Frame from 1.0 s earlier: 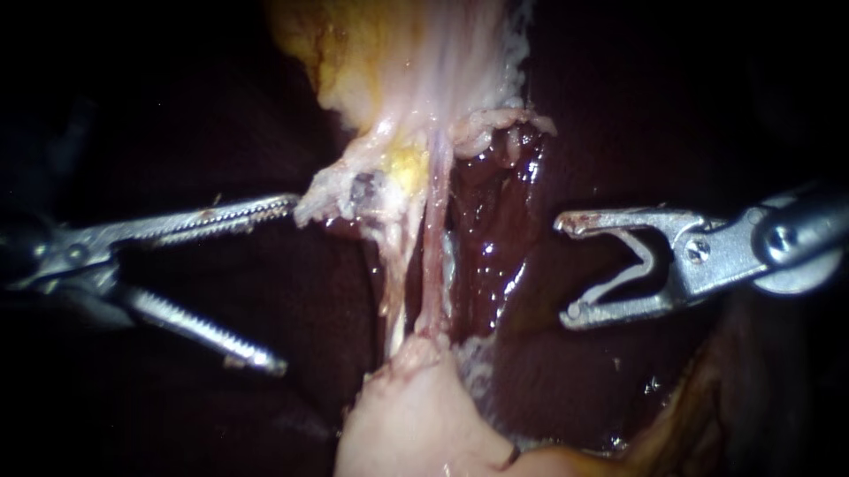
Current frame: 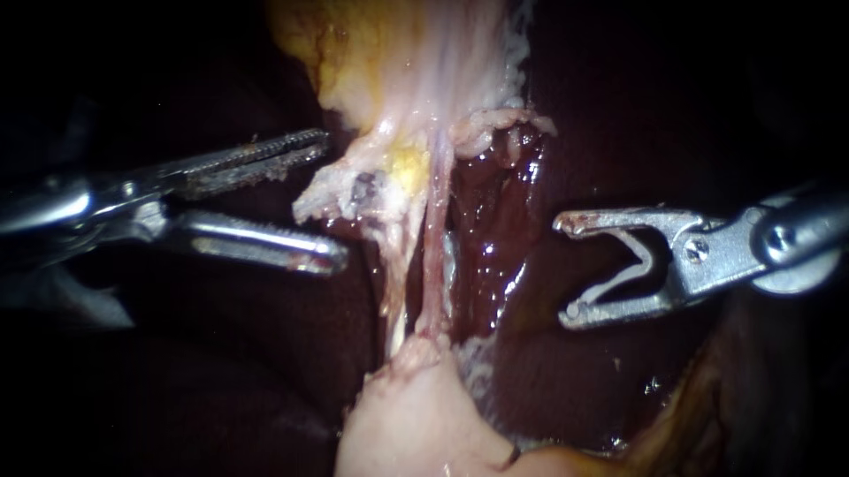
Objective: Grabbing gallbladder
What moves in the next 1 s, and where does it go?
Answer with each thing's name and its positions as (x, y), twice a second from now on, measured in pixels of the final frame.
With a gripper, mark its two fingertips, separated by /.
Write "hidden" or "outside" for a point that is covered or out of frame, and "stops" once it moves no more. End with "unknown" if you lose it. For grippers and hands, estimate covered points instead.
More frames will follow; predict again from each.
left gripper: (326, 138)/(345, 260) (350, 176)/(355, 207) (314, 148)/(315, 160)

